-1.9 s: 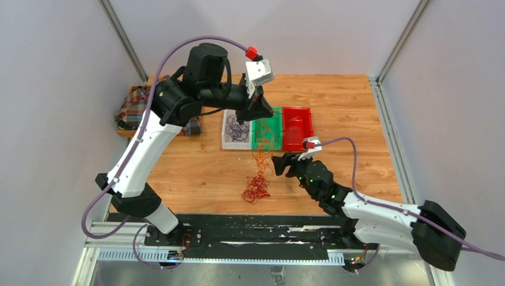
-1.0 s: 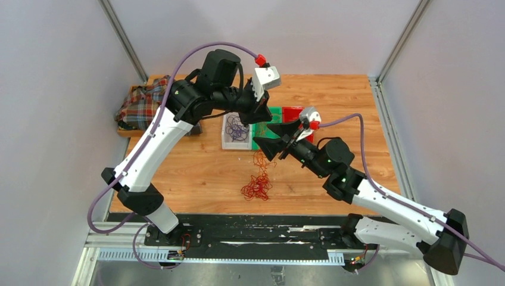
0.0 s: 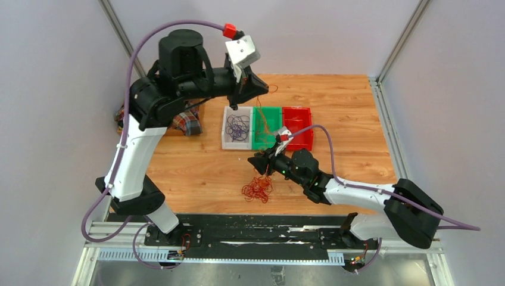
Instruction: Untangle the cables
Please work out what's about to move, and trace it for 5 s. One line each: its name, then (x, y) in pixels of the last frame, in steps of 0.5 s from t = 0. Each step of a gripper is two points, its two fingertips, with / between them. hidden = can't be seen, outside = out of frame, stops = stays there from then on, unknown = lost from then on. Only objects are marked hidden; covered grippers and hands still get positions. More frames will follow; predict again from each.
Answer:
orange cable: (264, 122) (252, 99) (237, 69) (236, 52) (242, 52) (257, 76) (272, 100) (276, 98) (277, 86) (277, 75) (278, 81)
orange cable: (263, 174) (263, 170) (263, 168) (266, 162) (266, 160) (262, 167) (258, 174) stops
robot's left gripper: (269, 90)/(269, 90) (253, 41)/(253, 41) outside outside outside (272, 30)/(272, 30) (279, 39)/(279, 39) (280, 55)/(280, 55) (280, 29)/(280, 29) (280, 9)/(280, 9) outside
robot's right gripper: (248, 158)/(253, 154) (253, 167)/(259, 164) (253, 174)/(260, 170) (254, 174)/(261, 170) (259, 166)/(266, 162) (271, 167)/(279, 164) (283, 166)/(291, 164) (295, 164)/(304, 164) stops

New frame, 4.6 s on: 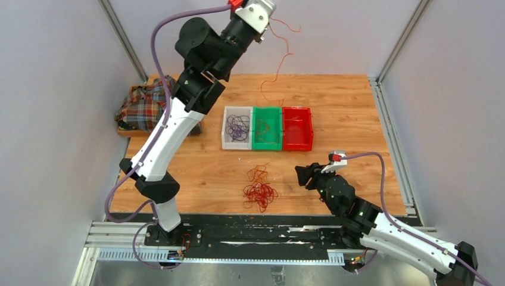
orange cable: (277, 71) (278, 85) (279, 98) (272, 111) (268, 120) (267, 124) (267, 128) stops
robot's left gripper: outside (275, 11)/(275, 11) (279, 33)/(279, 33) (278, 48)/(278, 48) (274, 75)/(274, 75) (273, 93)/(273, 93) (271, 117)/(271, 117) (263, 124)/(265, 129) (265, 107)/(273, 121) (269, 127)/(273, 140) (270, 123)/(274, 133)

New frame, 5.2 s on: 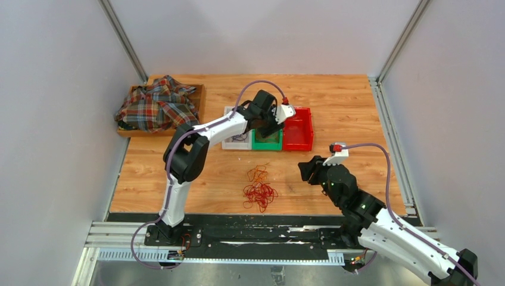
orange cable: (257, 175) (257, 175) (257, 175) (257, 175) (257, 176) (258, 176) (262, 172) (258, 169) (258, 169) (260, 159) (268, 132)
robot's left gripper: (268, 124)/(272, 133) (267, 103)/(275, 118) (249, 114)/(259, 134) (247, 158)/(258, 174) (255, 162)/(263, 170) (256, 167)/(262, 174) (262, 162)/(262, 162) (261, 155)/(261, 155) (262, 152)/(262, 152) (265, 144)/(265, 144) (269, 105)/(269, 105)
robot's right gripper: (300, 163)/(308, 163) (295, 162)/(307, 162) (288, 166)/(302, 165) (290, 166)/(302, 165) (293, 166)/(303, 166) (294, 166)/(303, 165) (292, 164)/(303, 164) (270, 158)/(283, 151) (264, 154)/(276, 148) (253, 153)/(265, 148) (253, 164)/(266, 159)

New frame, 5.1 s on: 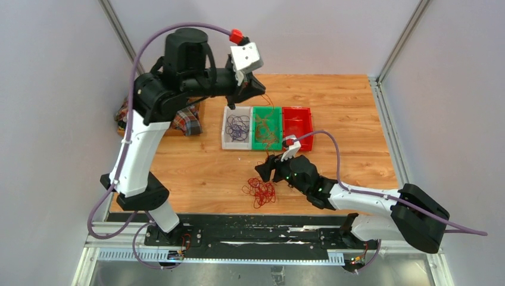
robot's left gripper: (266, 92)/(266, 92) (245, 62)/(245, 62) (254, 75)/(254, 75) (270, 89)/(270, 89) (275, 94)/(275, 94) (272, 103)/(272, 103) (268, 114)/(268, 114) (256, 93)/(269, 109) (244, 121)/(252, 143) (233, 147)/(237, 168) (231, 149)/(235, 171)
robot's right gripper: (256, 166)/(268, 162) (260, 169)/(272, 166) (269, 161)/(285, 159) (290, 147)/(308, 148) (298, 148)/(317, 150) (299, 150)/(317, 152) (295, 150)/(312, 152) (291, 153)/(309, 153) (284, 143)/(301, 143) (269, 137)/(280, 136) (268, 138)/(277, 136)

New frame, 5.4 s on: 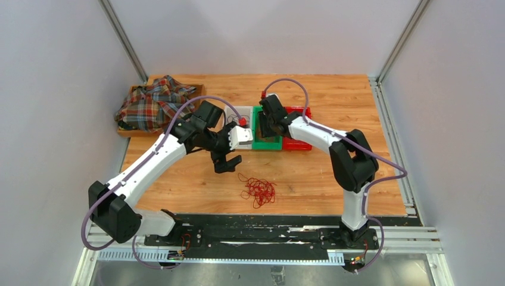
red cable: (259, 190) (259, 190) (259, 190) (260, 191) (260, 187) (261, 185) (265, 178) (257, 161) (240, 137) (223, 112) (226, 119)
robot's left gripper: (232, 148)/(235, 170) (235, 150)/(238, 170) (247, 165)/(247, 183) (260, 181)/(259, 189) (257, 169)/(257, 169) (256, 148)/(256, 148) (260, 133)/(260, 133) (256, 81)/(256, 81) (236, 29)/(236, 29) outside outside
robot's right gripper: (263, 133)/(270, 132) (258, 132)/(269, 130) (260, 121)/(278, 118) (290, 148)/(307, 145) (283, 151)/(300, 146) (259, 162)/(273, 149) (250, 151)/(262, 142) (248, 158)/(257, 152) (246, 173)/(255, 169) (248, 181)/(255, 178) (235, 150)/(253, 136)

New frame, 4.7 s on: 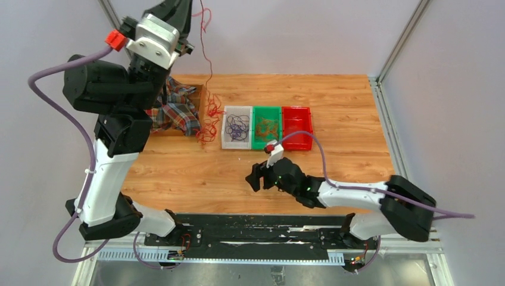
red cable: (210, 105) (242, 133) (251, 142) (245, 148) (244, 167) (251, 162) (257, 157) (264, 164) (260, 169) (256, 171) (256, 170)
robot's left gripper: outside (217, 14)/(217, 14) (221, 15)/(221, 15) (225, 3)/(225, 3) outside outside (192, 15)/(192, 15) (207, 123)/(211, 130) (231, 144)/(240, 168) (244, 150)/(251, 172) (241, 150)/(252, 168)
robot's right gripper: (246, 178)/(260, 170) (222, 130)/(239, 113) (234, 123)/(236, 121) (233, 138)/(234, 137) (230, 163)/(235, 160) (236, 178)/(244, 173) (256, 160)/(256, 160) (262, 161)/(263, 161) (263, 162)/(263, 162) (261, 159)/(262, 159) (264, 155)/(264, 155)

